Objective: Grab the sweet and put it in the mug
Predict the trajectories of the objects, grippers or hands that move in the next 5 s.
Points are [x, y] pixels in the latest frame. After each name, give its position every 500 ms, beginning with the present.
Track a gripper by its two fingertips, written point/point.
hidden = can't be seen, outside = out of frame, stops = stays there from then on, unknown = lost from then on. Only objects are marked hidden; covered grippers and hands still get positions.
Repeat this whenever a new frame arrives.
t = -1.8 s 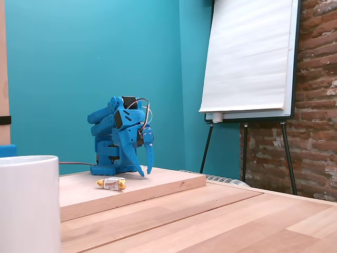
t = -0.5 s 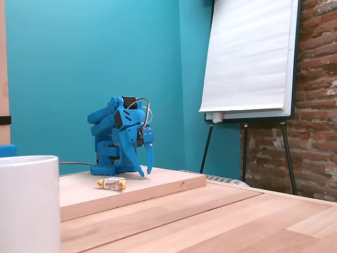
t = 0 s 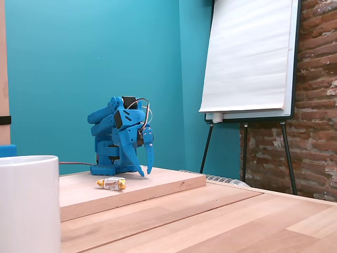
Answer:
blue robot gripper: [143, 176]/[148, 174] [143, 176]/[148, 174] [142, 166]/[148, 164] [141, 156]/[148, 154] [129, 157]/[141, 155] [112, 161]/[131, 159] [103, 162]/[125, 161] [102, 177]/[125, 177] [105, 183]/[127, 182] [106, 186]/[128, 184] [106, 188]/[125, 185]

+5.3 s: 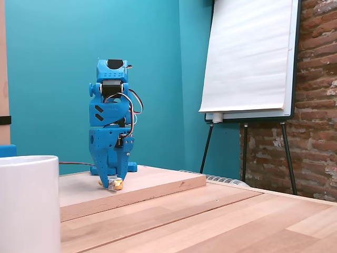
white and yellow wrapped sweet: [111, 184] [110, 149] [90, 133] [71, 117] [47, 108] [15, 110] hidden hidden hidden hidden hidden
blue robot gripper: [106, 188]/[120, 184] [102, 154]/[119, 153] [85, 136]/[101, 137] [68, 119]/[83, 121] [45, 108]/[57, 111] [13, 108]/[18, 109] [2, 113]/[4, 113] [4, 119]/[5, 121] [81, 149]/[84, 149] [143, 176]/[149, 174] [146, 181]/[151, 179]

